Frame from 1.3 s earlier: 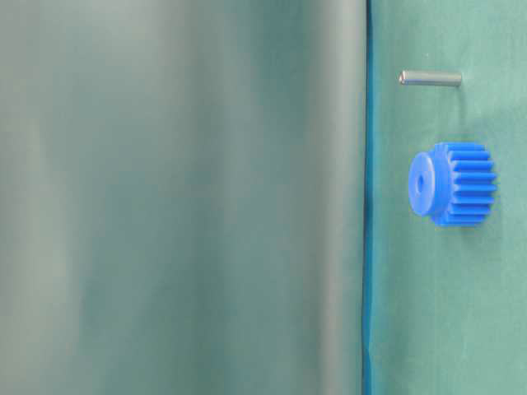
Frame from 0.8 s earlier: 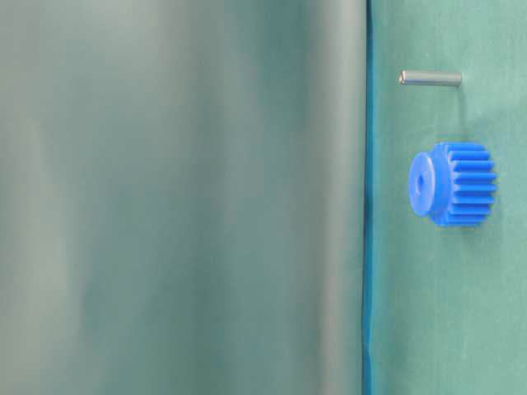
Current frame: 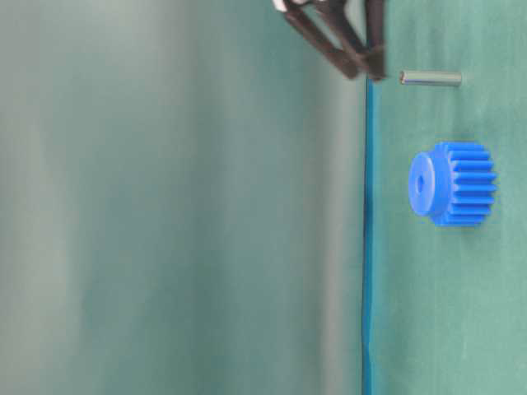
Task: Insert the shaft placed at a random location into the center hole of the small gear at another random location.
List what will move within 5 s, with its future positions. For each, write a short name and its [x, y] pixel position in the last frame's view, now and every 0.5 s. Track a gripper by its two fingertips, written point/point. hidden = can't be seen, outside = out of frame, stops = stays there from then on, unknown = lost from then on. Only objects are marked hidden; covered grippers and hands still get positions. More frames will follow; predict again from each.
silver metal shaft: [431, 78] [431, 78] [429, 78] [366, 77] [361, 150] [369, 187] [383, 195] [369, 195] [364, 192] [384, 191] [380, 189]
black and white robot gripper: [380, 79]/[352, 77] [409, 91]/[394, 89] [404, 92]/[395, 90] [339, 89]/[332, 87] [332, 163]/[325, 162] [339, 202]/[332, 200] [355, 216]/[346, 213] [342, 215]/[333, 212] [334, 209]/[326, 206] [354, 213]/[345, 210] [350, 210]/[341, 208]

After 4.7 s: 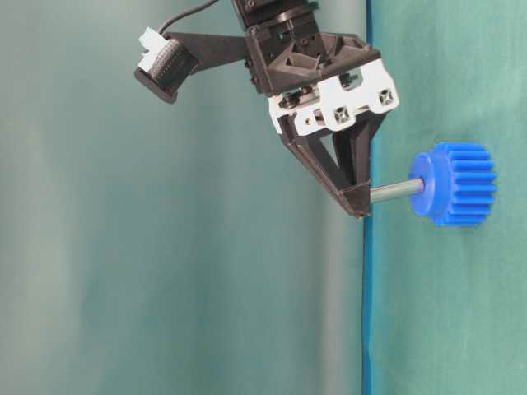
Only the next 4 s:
silver metal shaft: [394, 191] [372, 188] [371, 188] [398, 187] [430, 187] [441, 183] hidden [442, 183] [442, 183]
black and white robot gripper: [364, 216]/[354, 213] [341, 207]/[332, 205] [341, 206]/[333, 203] [369, 205]/[360, 203] [402, 204]/[393, 202] [416, 201]/[406, 198] [426, 202]/[393, 193] [328, 200]/[304, 190] [279, 181]/[260, 173]

